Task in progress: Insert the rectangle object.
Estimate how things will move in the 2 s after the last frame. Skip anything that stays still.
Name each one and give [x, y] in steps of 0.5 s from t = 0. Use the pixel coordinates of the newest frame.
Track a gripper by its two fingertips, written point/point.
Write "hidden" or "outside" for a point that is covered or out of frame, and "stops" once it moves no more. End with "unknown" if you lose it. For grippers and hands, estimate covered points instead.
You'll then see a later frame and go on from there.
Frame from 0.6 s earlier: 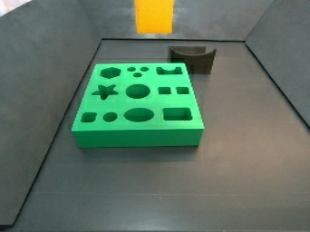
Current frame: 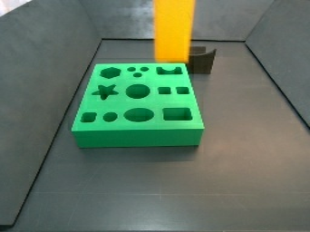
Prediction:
orange rectangular block: [173, 12] [180, 39] [187, 66] [186, 74] [179, 82]
robot gripper: outside outside [169, 61]/[210, 60] [168, 63]/[209, 62] [159, 71]/[199, 70]

